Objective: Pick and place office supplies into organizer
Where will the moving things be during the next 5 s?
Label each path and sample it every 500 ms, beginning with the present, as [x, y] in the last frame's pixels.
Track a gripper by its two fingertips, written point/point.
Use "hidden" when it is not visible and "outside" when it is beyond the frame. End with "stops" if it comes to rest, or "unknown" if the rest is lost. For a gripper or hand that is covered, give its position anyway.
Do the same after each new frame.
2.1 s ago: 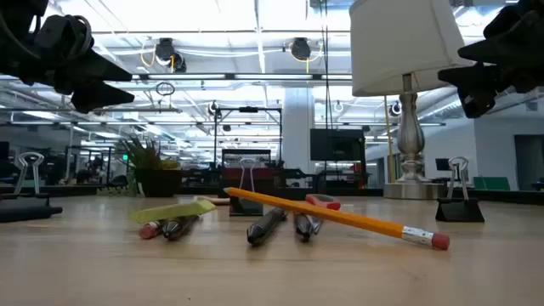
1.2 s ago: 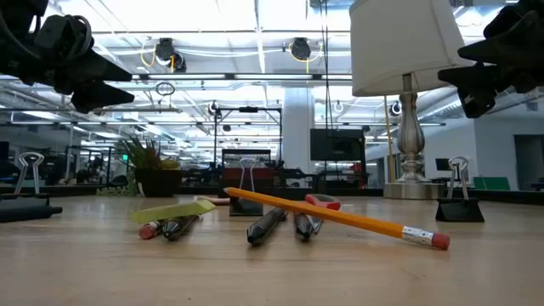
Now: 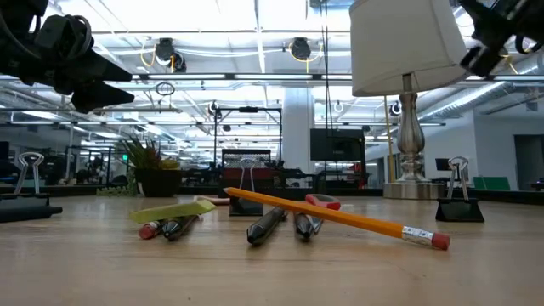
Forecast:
black binder clip: [460, 199] [460, 199] [460, 199] [460, 199] [460, 199] [460, 199] [460, 199] [460, 199] [461, 199] [462, 200] [380, 169]
robot's left gripper: [137, 98]/[131, 79] [137, 97]/[135, 86] [131, 11]/outside outside [139, 20]/outside [141, 27]/outside [142, 29]/outside stops
robot's right gripper: outside/[454, 9] outside outside outside outside [473, 69]/[446, 91] [464, 153]/[441, 157] [465, 177]/[444, 181] [462, 183]/[448, 186] [450, 184]/[449, 184] [363, 147]/[363, 148]

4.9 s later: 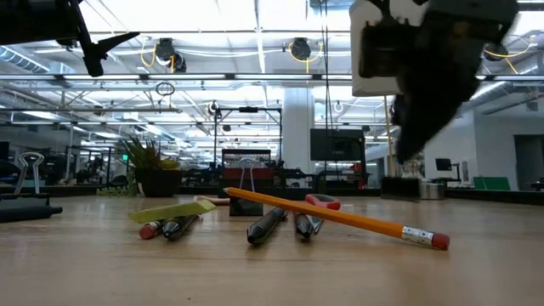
black binder clip: [401, 180] [294, 124] [253, 101] [246, 115] [247, 140] [242, 152] [243, 156] [243, 161] stops
robot's left gripper: [142, 31]/outside [142, 31]/outside [142, 31]/outside [141, 31]/outside [141, 30]/outside [141, 30]/outside [141, 29]/outside [141, 30]/outside [141, 21]/outside [148, 11]/outside [98, 29]/outside
robot's right gripper: [386, 159]/[386, 159] [287, 103]/[287, 103] [269, 84]/[269, 84] [246, 114]/[246, 114] [257, 141]/[257, 142] [251, 143]/[252, 143] [254, 145]/[254, 145] [249, 142]/[257, 148] [222, 120]/[226, 132] [261, 53]/[262, 70] [340, 49]/[338, 63]

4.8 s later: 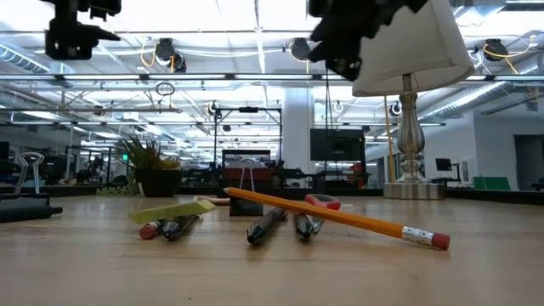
black binder clip: [26, 190] [26, 190] [26, 190] [26, 190] [26, 190] [26, 190] [26, 189] [108, 160] [208, 124] [252, 132] [250, 152]
robot's left gripper: [117, 38]/outside [21, 83]/[19, 18] [16, 156]/outside [38, 161]/[17, 144] [35, 162]/[24, 154] [19, 181]/[13, 180] [13, 184]/[12, 183] [120, 140]/[120, 140] [225, 107]/[226, 107] [245, 126]/[245, 126] [243, 146]/[244, 145]
robot's right gripper: [316, 44]/[315, 59] [383, 80]/[381, 95] [392, 76]/[390, 90] [387, 80]/[387, 92] [387, 80]/[386, 92] [385, 82]/[385, 93] [384, 83]/[383, 95] [380, 86]/[380, 97] [374, 74]/[374, 85] [362, 46]/[362, 59] [361, 41]/[360, 54]

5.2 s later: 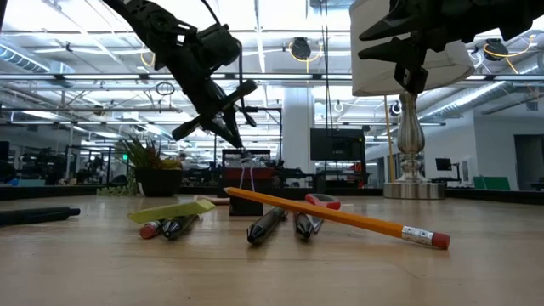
black binder clip: [246, 195] [246, 195] [246, 195] [246, 195] [246, 195] [246, 195] [246, 195] [246, 195] [246, 195] [244, 191] [240, 181]
robot's left gripper: [242, 146]/[243, 145] [244, 145]/[253, 138] [251, 94]/[259, 83] [217, 68]/[225, 56] [197, 72]/[203, 61] [195, 72]/[201, 60] [196, 71]/[202, 59] [195, 70]/[202, 59] [197, 69]/[204, 57] [197, 69]/[204, 57] [197, 64]/[203, 52]
robot's right gripper: [360, 40]/[360, 54] [360, 41]/[360, 54] [352, 38]/[349, 54] [316, 73]/[312, 94] [269, 117]/[269, 131] [242, 137]/[243, 149] [235, 148]/[237, 157] [235, 159]/[238, 168] [238, 165]/[240, 171] [239, 167]/[239, 169] [227, 142]/[227, 142]

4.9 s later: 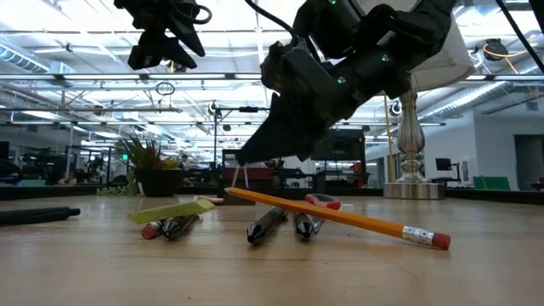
black binder clip: [240, 187] [240, 156] [246, 148] [257, 156] [256, 162] stops
robot's left gripper: [197, 66]/[203, 54] [195, 57]/[201, 44] [194, 55]/[200, 42] [194, 55]/[200, 42] [195, 56]/[201, 44] [197, 59]/[202, 48] [196, 60]/[203, 48] [195, 59]/[202, 47] [186, 64]/[190, 54] [175, 73]/[179, 65] [174, 75]/[177, 66]
robot's right gripper: [233, 158]/[234, 159] [244, 135]/[245, 135] [261, 143]/[261, 143] [257, 137]/[261, 141] [241, 122]/[247, 132] [230, 21]/[229, 39] outside outside outside [353, 94]/[366, 115] [368, 162]/[378, 174]

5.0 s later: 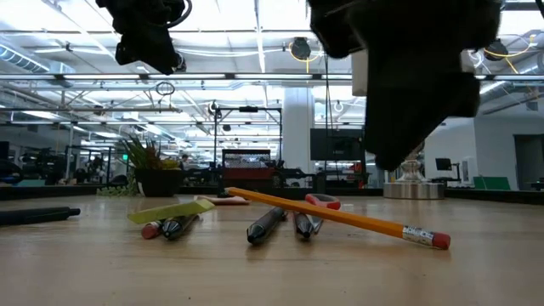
orange pencil: [338, 217] [338, 217] [289, 213] [281, 204] [241, 139] [214, 61] [208, 16] [193, 1] [177, 0] [169, 1] [162, 1]
yellow eraser: [172, 211] [172, 211] [109, 230] stops
black pen: [266, 224] [266, 224] [234, 224] [223, 224] [218, 224] stops
black pen: [302, 224] [302, 224] [273, 224] [269, 222] [277, 222] [284, 222] stops
robot's left gripper: [174, 75]/[177, 66] [174, 75]/[177, 66] [173, 75]/[177, 66] [173, 75]/[176, 66] [172, 68]/[172, 59] [187, 12]/[181, 7] outside outside [165, 29]/[150, 17] [174, 28]/[162, 18] [159, 19]/[158, 17]
robot's right gripper: [368, 162]/[378, 174] [341, 195]/[352, 203] [343, 245]/[354, 248] [337, 243]/[340, 244] [239, 138]/[241, 141] [224, 71]/[225, 74] outside outside outside outside outside

